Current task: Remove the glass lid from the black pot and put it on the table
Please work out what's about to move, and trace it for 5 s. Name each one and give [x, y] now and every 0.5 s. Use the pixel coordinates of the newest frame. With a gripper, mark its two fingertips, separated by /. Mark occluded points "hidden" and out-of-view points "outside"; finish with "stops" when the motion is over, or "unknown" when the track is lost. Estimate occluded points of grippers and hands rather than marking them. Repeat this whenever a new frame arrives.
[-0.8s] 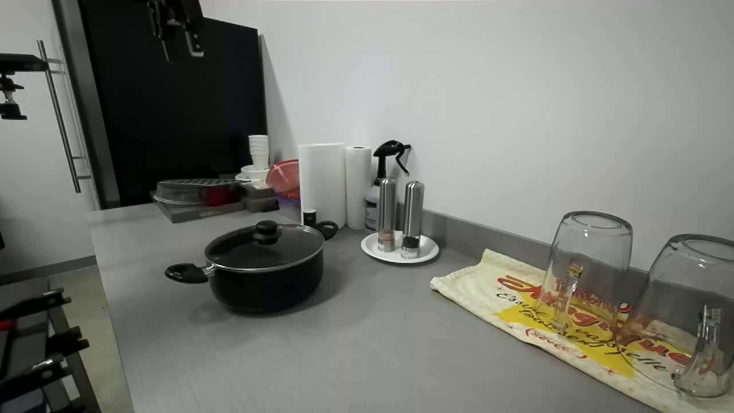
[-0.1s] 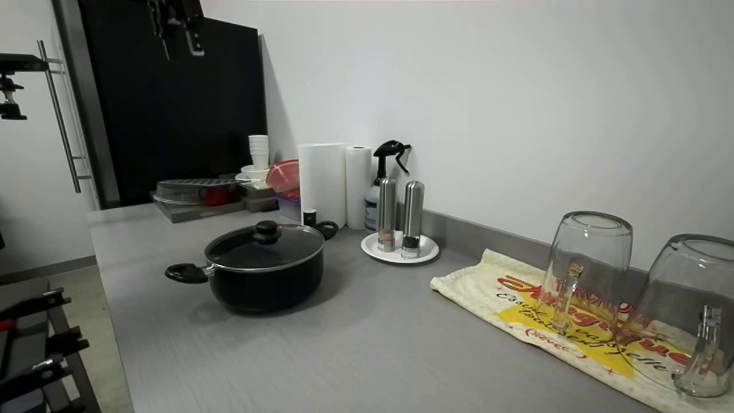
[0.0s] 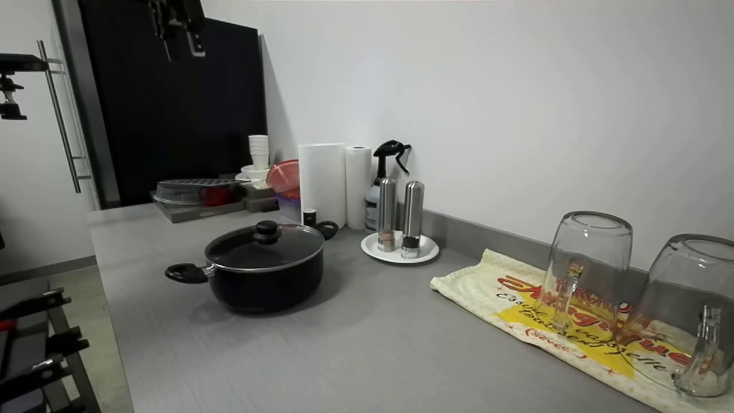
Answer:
gripper: [201, 55]/[181, 62] [221, 92]/[204, 95] [242, 132]/[229, 134] [268, 158]/[258, 158] [275, 184]/[266, 181] [269, 192]/[261, 188] [270, 190]/[262, 184] [273, 204]/[266, 197] [260, 220]/[254, 211] [265, 221]/[259, 212] [270, 228]/[263, 218]

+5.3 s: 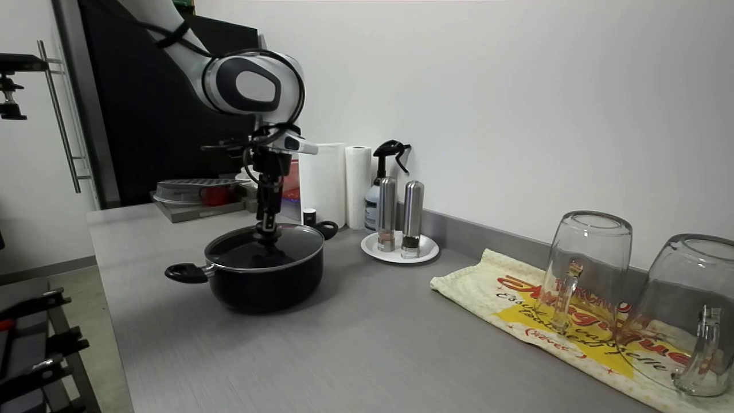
glass lid with black knob: [265, 245] [270, 236] [276, 226] [279, 215] [254, 193] [229, 173] [200, 192] [197, 207] [199, 221] [200, 232] [201, 236]
gripper: [268, 231]/[261, 222] [266, 234]/[262, 228] [266, 234]/[263, 228] [284, 202]/[279, 198] [272, 171]/[266, 168] [231, 161]/[223, 158] [205, 181]/[195, 179] [201, 204]/[191, 202] [202, 215]/[192, 214] [206, 222]/[196, 221] [208, 228]/[198, 227]

